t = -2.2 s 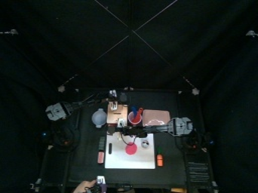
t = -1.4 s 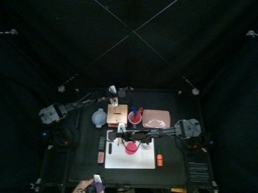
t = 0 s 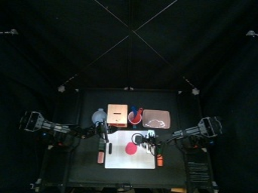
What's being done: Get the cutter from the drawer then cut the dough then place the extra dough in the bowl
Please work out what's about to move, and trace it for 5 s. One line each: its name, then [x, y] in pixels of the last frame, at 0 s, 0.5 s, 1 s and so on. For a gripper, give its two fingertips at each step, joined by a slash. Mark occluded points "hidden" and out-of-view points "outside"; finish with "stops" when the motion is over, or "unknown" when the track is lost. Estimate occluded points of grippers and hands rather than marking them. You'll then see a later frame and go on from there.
round metal cutter: [145, 144] [145, 144] hidden hidden hidden hidden [131, 147] stops
left gripper: [118, 129]/[118, 130] [118, 129]/[118, 129] [119, 129]/[119, 130] [120, 130]/[120, 131] [120, 130]/[120, 131] [120, 130]/[120, 131] [121, 135]/[121, 136] [123, 139]/[123, 140] [126, 142]/[125, 144] [127, 144]/[127, 148] [128, 144]/[127, 150]
right gripper: [142, 140]/[144, 148] [144, 141]/[145, 147] [137, 142]/[139, 147] [132, 145]/[133, 149] [131, 145]/[132, 150] [130, 145]/[131, 151] [131, 144]/[133, 152] [136, 142]/[137, 149] [136, 144]/[137, 151] [135, 144]/[136, 151] [133, 144]/[134, 151]

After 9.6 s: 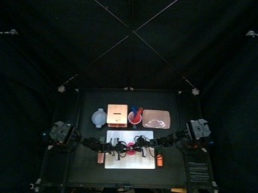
left gripper: [129, 147]/[129, 150] [130, 148]/[129, 150] [129, 148]/[128, 150] [128, 148]/[128, 150] [129, 147]/[128, 149] [129, 146]/[128, 148] [128, 144]/[128, 147] [125, 145]/[125, 149] stops

